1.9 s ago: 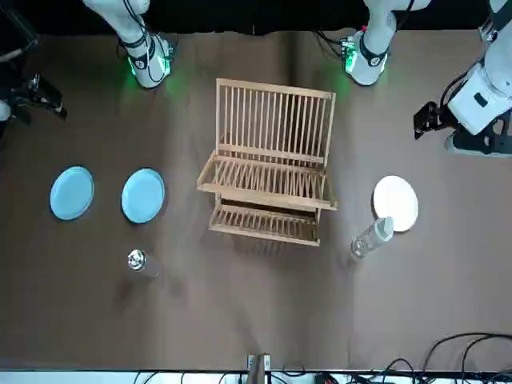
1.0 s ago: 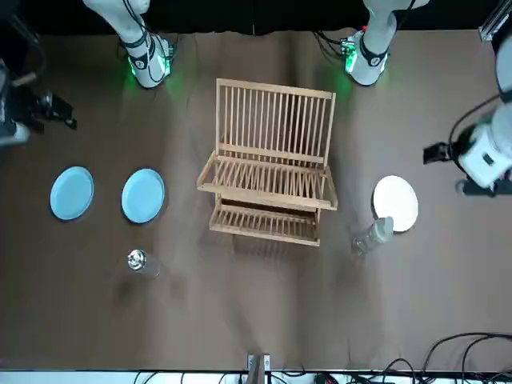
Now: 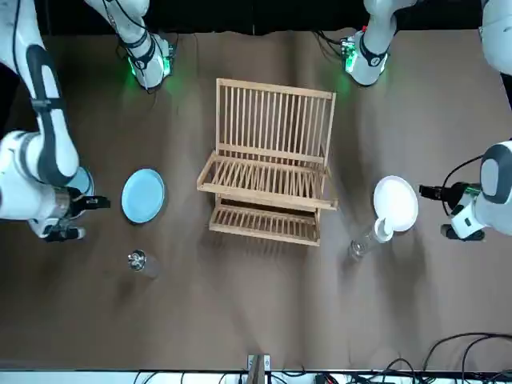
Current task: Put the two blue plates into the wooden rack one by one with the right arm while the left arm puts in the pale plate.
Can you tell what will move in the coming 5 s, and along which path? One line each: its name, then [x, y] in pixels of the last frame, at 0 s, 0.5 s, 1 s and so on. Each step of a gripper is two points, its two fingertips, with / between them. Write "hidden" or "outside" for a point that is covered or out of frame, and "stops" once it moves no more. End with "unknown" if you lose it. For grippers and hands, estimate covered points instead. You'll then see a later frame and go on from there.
blue plate: [143, 195] [143, 195] [143, 195] [145, 189] [140, 153] [166, 124] [203, 101] [228, 103] [232, 112] [233, 130] [233, 130]
pale plate: [395, 203] [395, 203] [395, 203] [394, 200] [394, 194] [387, 155] [378, 105] [334, 102] [322, 117] [310, 139] [310, 139]
left gripper: [110, 206]/[107, 200] [123, 200]/[120, 194] [126, 198]/[124, 194] [128, 192]/[126, 189] [121, 160]/[119, 157] [145, 128]/[144, 125] [182, 98]/[180, 95] [207, 99]/[206, 96] [211, 104]/[210, 101] [211, 113]/[207, 105] [185, 130]/[175, 123]
right gripper: [420, 194]/[420, 187] [412, 192]/[413, 187] [406, 194]/[406, 190] [410, 196]/[410, 192] [413, 195]/[414, 192] [409, 158]/[410, 154] [403, 106]/[405, 102] [358, 102]/[360, 99] [345, 115]/[346, 112] [334, 133]/[342, 127] [362, 158]/[383, 146]

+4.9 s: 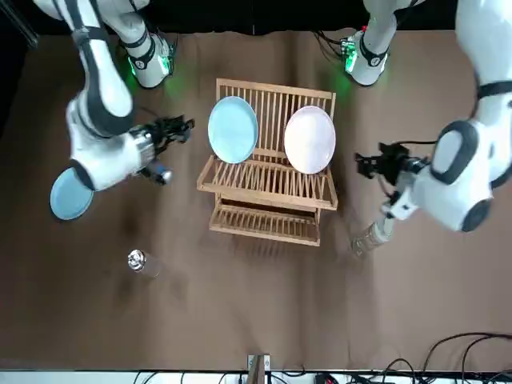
blue plate: [72, 193] [72, 193] [72, 193] [72, 193] [73, 191] [74, 188] [76, 183] [89, 157] [102, 130] [129, 106] [181, 96]
left gripper: [194, 126]/[183, 118] [128, 156]/[123, 152] [92, 171]/[89, 167] [65, 182]/[62, 177] [59, 185]/[57, 180] [59, 186]/[58, 182] [61, 183]/[60, 180] [72, 158]/[71, 155] [83, 133]/[82, 130] [108, 109]/[106, 105] [159, 95]/[157, 91]
right gripper: [356, 157]/[379, 145] [403, 165]/[409, 155] [418, 159]/[419, 146] [425, 151]/[425, 132] stops

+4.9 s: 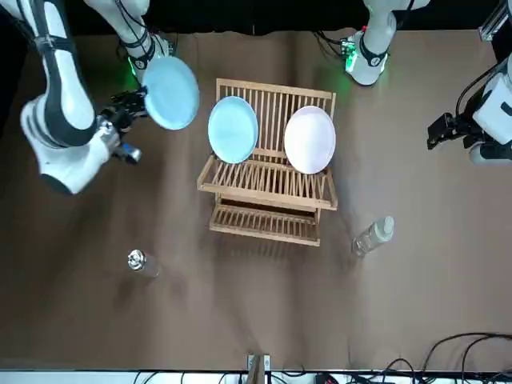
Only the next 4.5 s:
blue plate: [170, 93] [211, 103] [227, 114] [231, 120] [232, 127] [232, 131] stops
left gripper: [147, 93]/[146, 90] [190, 99]/[189, 96] [207, 107]/[206, 104] [210, 111]/[209, 108] [212, 115]/[208, 110] [200, 128]/[192, 121] [165, 151]/[159, 144] [123, 167]/[121, 159] [123, 144]/[121, 129] [122, 122]/[122, 102]

